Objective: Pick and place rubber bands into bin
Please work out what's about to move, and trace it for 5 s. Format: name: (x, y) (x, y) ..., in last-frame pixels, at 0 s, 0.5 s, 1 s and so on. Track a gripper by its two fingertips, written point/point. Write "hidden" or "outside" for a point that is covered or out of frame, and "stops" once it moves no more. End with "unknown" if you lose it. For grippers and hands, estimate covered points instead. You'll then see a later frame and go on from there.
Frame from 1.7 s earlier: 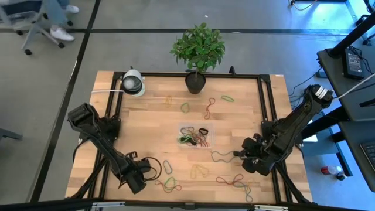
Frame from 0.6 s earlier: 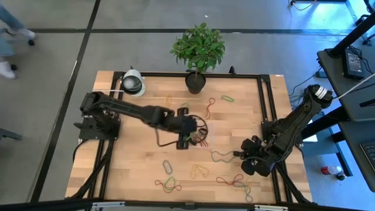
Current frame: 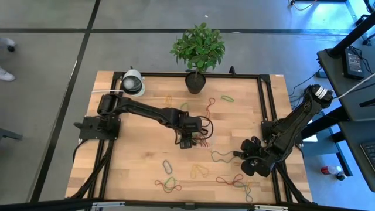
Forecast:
robot's left gripper: (190, 132)/(191, 135) (179, 121)/(180, 125) (155, 128)/(155, 128) (147, 129)/(147, 129) (147, 131)/(147, 131) (148, 131)/(148, 131) (148, 132)/(148, 132) (151, 132)/(151, 132) stops
robot's right gripper: (239, 157)/(239, 157) (238, 156)/(239, 155) (233, 160)/(233, 159) (234, 181)/(235, 179) (238, 189)/(243, 184) (245, 193)/(250, 189) (248, 190)/(250, 189) (245, 194)/(245, 194) (236, 171)/(236, 171) (214, 139)/(214, 139) (213, 149)/(213, 149)

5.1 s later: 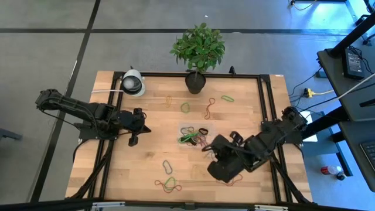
robot's right gripper: (215, 154)/(215, 154) (226, 167)/(226, 167) (226, 163)/(228, 162) (221, 167)/(228, 162) (219, 165)/(225, 161) (220, 155)/(225, 152) (220, 153)/(225, 151) (227, 156)/(228, 155) (230, 146)/(230, 146) (205, 127)/(205, 127) (197, 130)/(197, 130)

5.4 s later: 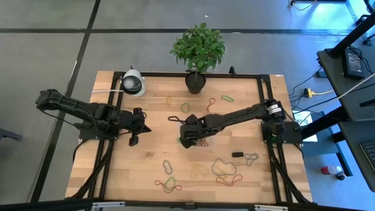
robot's left gripper: (151, 131)/(151, 131) (152, 129)/(152, 129) (154, 119)/(155, 121) (167, 99)/(170, 104) (173, 94)/(177, 98) (165, 97)/(169, 101) (164, 103)/(164, 103) (175, 104)/(175, 104) (198, 119)/(198, 119) (195, 133)/(195, 133) (193, 133)/(196, 137)
robot's right gripper: (192, 134)/(193, 133) (191, 130)/(195, 127) (216, 119)/(217, 119) (231, 118)/(231, 118) (233, 117)/(234, 117) (232, 116)/(232, 116) (229, 109)/(230, 109) (229, 110)/(230, 110) (229, 111)/(229, 110) (230, 111)/(230, 111) (230, 114)/(231, 113)

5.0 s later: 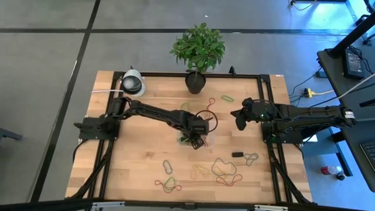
wide black rubber band: (238, 155) (238, 155) (238, 155) (238, 155) hidden hidden hidden hidden hidden hidden (187, 130)
robot's left gripper: (193, 133)/(196, 137) (181, 124)/(183, 127) (161, 129)/(161, 129) (157, 133)/(157, 133) (156, 137)/(156, 137) (156, 138)/(156, 138) (156, 138)/(156, 138) (157, 136)/(157, 136) (158, 136)/(158, 136) (158, 135)/(158, 136) (160, 132)/(160, 135)
robot's right gripper: (230, 114)/(231, 113) (231, 115)/(231, 115) (231, 121)/(231, 121) (244, 141)/(245, 140) (238, 157)/(239, 149) (240, 158)/(239, 151) (236, 154)/(236, 154) (202, 132)/(202, 132) (188, 132)/(189, 130) (187, 131)/(190, 124) (209, 130)/(212, 124)

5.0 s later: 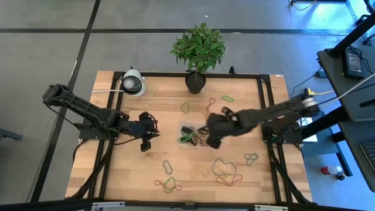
robot's left gripper: (160, 132)/(160, 135) (171, 102)/(174, 107) (182, 98)/(185, 100) (182, 105)/(184, 107) (181, 108)/(181, 108) (189, 109)/(189, 109) (188, 130)/(188, 130) (185, 130)/(187, 132) (185, 125)/(189, 129) (170, 123)/(170, 123) (160, 133)/(160, 133)
robot's right gripper: (209, 130)/(212, 124) (234, 135)/(235, 134) (239, 134)/(240, 133) (241, 133)/(241, 132) (241, 133)/(241, 132) (240, 133)/(240, 132) (239, 134)/(239, 132) (238, 134)/(238, 133) (238, 134)/(238, 133) (238, 133)/(238, 132) (252, 146)/(254, 146)

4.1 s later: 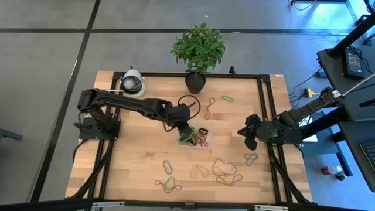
twisted grey rubber band: (251, 159) hidden hidden hidden hidden hidden hidden hidden hidden hidden (205, 134)
robot's left gripper: (185, 124)/(188, 128) (166, 123)/(167, 123) (158, 135)/(158, 135) (158, 138)/(158, 138) (158, 138)/(158, 138) (159, 138)/(159, 138) (159, 138)/(159, 138) (159, 137)/(159, 137) (159, 136)/(159, 139) (161, 136)/(161, 141) (162, 159)/(162, 164)
robot's right gripper: (238, 134)/(238, 133) (242, 134)/(242, 134) (254, 151)/(256, 150) (251, 157)/(259, 155) (253, 157)/(255, 156) (248, 149)/(248, 149) (226, 131)/(226, 131) (202, 131)/(202, 131) (202, 137)/(204, 135) (202, 135)/(206, 130) (216, 139)/(219, 133)

